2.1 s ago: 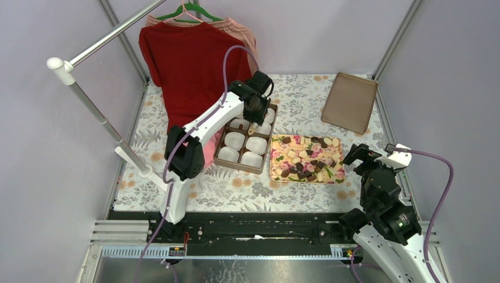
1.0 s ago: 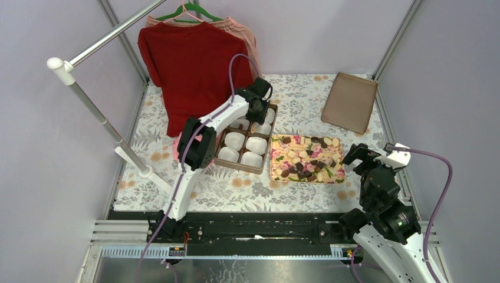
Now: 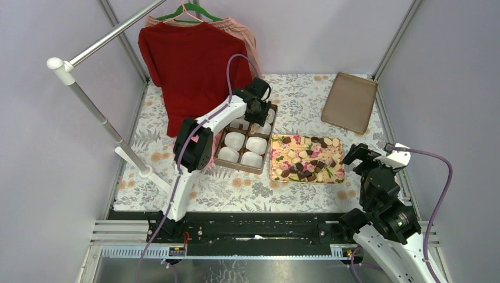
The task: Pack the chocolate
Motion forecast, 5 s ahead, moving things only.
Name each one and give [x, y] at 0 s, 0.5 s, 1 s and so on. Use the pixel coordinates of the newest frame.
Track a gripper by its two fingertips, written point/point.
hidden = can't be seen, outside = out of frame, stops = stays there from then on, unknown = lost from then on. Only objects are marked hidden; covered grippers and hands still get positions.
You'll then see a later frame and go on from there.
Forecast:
robot's left gripper: [253, 121]/[260, 123] [261, 125]/[269, 128] [273, 141]/[281, 145] [281, 154]/[288, 159] [286, 153]/[292, 159] [285, 151]/[292, 156] [280, 152]/[287, 157] [280, 151]/[287, 155] [279, 152]/[286, 157] [280, 154]/[285, 157] [275, 145]/[281, 147]
robot's right gripper: [353, 144]/[378, 154] [349, 144]/[374, 153] [322, 135]/[344, 142] [302, 134]/[320, 142] [295, 138]/[311, 146] [297, 141]/[313, 150] [323, 137]/[343, 146] [348, 140]/[372, 150] [354, 143]/[378, 154] stops

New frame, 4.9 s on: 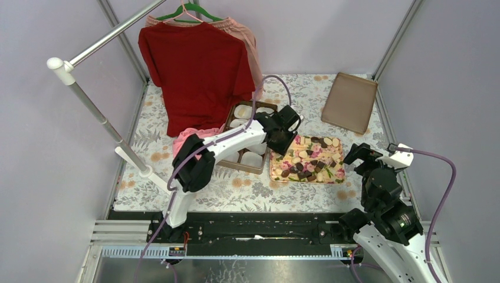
robot's left gripper: [277, 150]/[282, 152] [258, 128]/[264, 130] [250, 126]/[255, 127] [250, 129]/[256, 131] [249, 129]/[257, 131] [254, 127]/[262, 129] [266, 150]/[274, 155] [273, 170]/[280, 176] [273, 173]/[280, 179] stops

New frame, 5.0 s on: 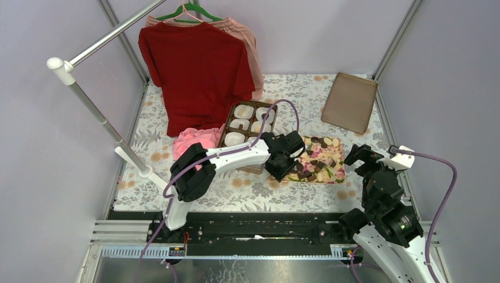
robot's left gripper: [274, 176]/[279, 180] [274, 173]/[279, 176] [257, 153]/[262, 156] [229, 145]/[234, 146] [225, 145]/[230, 146] [226, 144]/[232, 145] [226, 143]/[233, 146] [228, 139]/[235, 141] [250, 152]/[258, 156] [262, 167]/[268, 173] [266, 170]/[272, 177]

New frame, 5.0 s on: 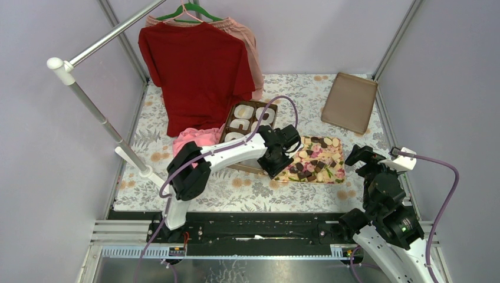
robot's left gripper: [266, 170]/[272, 177] [265, 172]/[271, 178] [266, 172]/[271, 177] [264, 165]/[268, 169] [236, 158]/[241, 161] [222, 154]/[227, 156] stops
robot's right gripper: [356, 145]/[380, 155] [356, 145]/[380, 155] [356, 144]/[380, 155] [356, 144]/[380, 155] [354, 144]/[379, 155] [354, 145]/[379, 155] [351, 145]/[376, 154] [350, 145]/[375, 154] [349, 145]/[374, 153] [348, 145]/[374, 153] [341, 144]/[366, 152]

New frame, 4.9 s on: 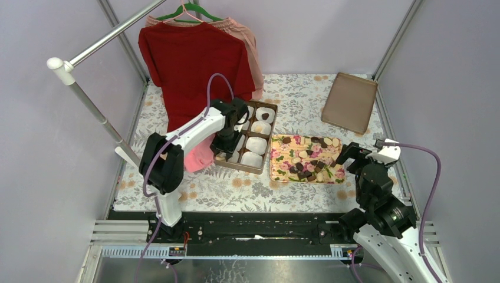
robot's left gripper: [217, 156]/[226, 159] [233, 155]/[241, 159] [261, 159]/[269, 164] [277, 162]/[284, 168] [285, 162]/[291, 168] [283, 160]/[290, 166] [278, 165]/[283, 172] [277, 166]/[280, 174] [279, 167]/[282, 175] [282, 167]/[284, 172] [278, 166]/[280, 171]
robot's right gripper: [345, 145]/[369, 153] [327, 143]/[350, 149] [310, 147]/[329, 152] [297, 147]/[314, 154] [294, 152]/[309, 161] [304, 151]/[321, 159] [336, 142]/[358, 150] [356, 144]/[379, 154] [359, 145]/[382, 156] stops

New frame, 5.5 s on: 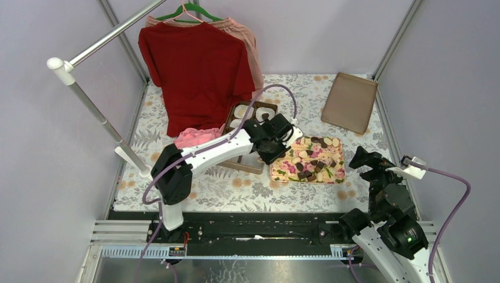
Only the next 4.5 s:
robot's left gripper: [268, 156]/[271, 161] [249, 144]/[253, 148] [247, 148]/[251, 151] [247, 147]/[252, 150] [246, 146]/[253, 151] [253, 142]/[260, 147] [268, 156]/[275, 163] [273, 162]/[279, 169] [279, 161]/[285, 169] [284, 160]/[289, 166]

